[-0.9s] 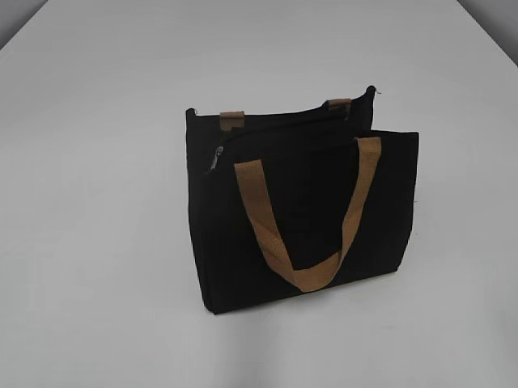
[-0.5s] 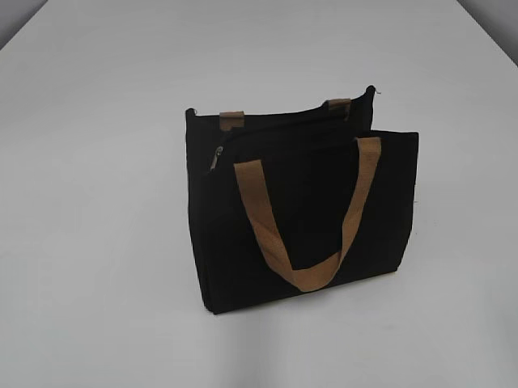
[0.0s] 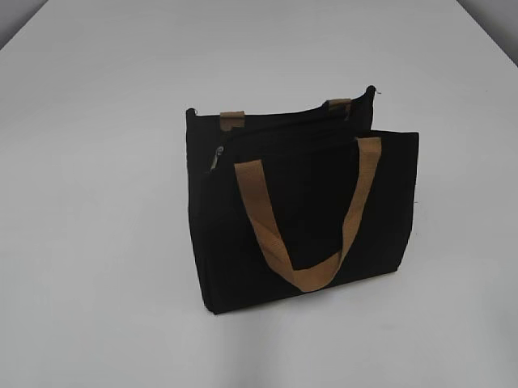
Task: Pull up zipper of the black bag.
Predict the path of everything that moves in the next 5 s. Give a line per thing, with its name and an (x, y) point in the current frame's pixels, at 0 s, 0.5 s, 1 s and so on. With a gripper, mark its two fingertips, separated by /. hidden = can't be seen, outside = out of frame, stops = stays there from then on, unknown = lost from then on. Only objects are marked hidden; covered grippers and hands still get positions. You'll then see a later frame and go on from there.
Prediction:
metal zipper pull: (216, 158) (216, 158) (216, 158) (216, 158) (212, 155) (203, 147) (197, 141) hidden (209, 154) (210, 149) (218, 139)
robot's left gripper: outside outside outside (124, 207)/(153, 214) (181, 226)/(209, 239) (209, 215)/(212, 217) (187, 164)/(188, 164) (172, 142)/(173, 143) (166, 116)/(166, 116) (161, 106)/(161, 106) (149, 96)/(150, 96)
robot's right gripper: outside outside outside (459, 180)/(508, 152) (362, 131)/(405, 103) (278, 112)/(316, 78) (215, 149)/(247, 109) (210, 160)/(232, 131) (208, 151)/(224, 131) (211, 150)/(220, 138) (228, 142)/(228, 142)

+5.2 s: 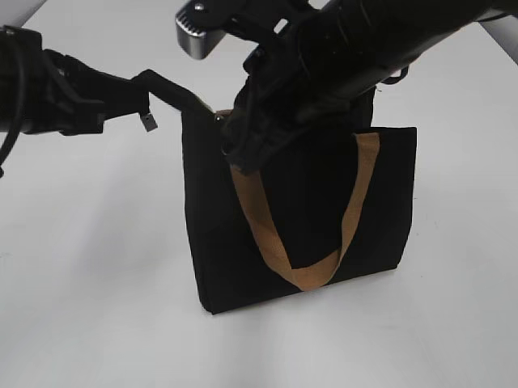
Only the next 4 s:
black tote bag with brown handles: (295, 202) (298, 198) (302, 195) (310, 199) (318, 203) stops
metal zipper pull: (223, 135) (301, 127) (374, 120) (379, 124) (384, 129) stops
robot's left gripper: (144, 91)/(144, 91) (142, 91)/(143, 91) (128, 85)/(128, 85) (132, 88)/(141, 90) outside outside stops
robot's right gripper: (236, 134)/(236, 134) (275, 136)/(275, 136) (387, 121)/(387, 121) (403, 119)/(426, 110) (510, 211)/outside outside stops

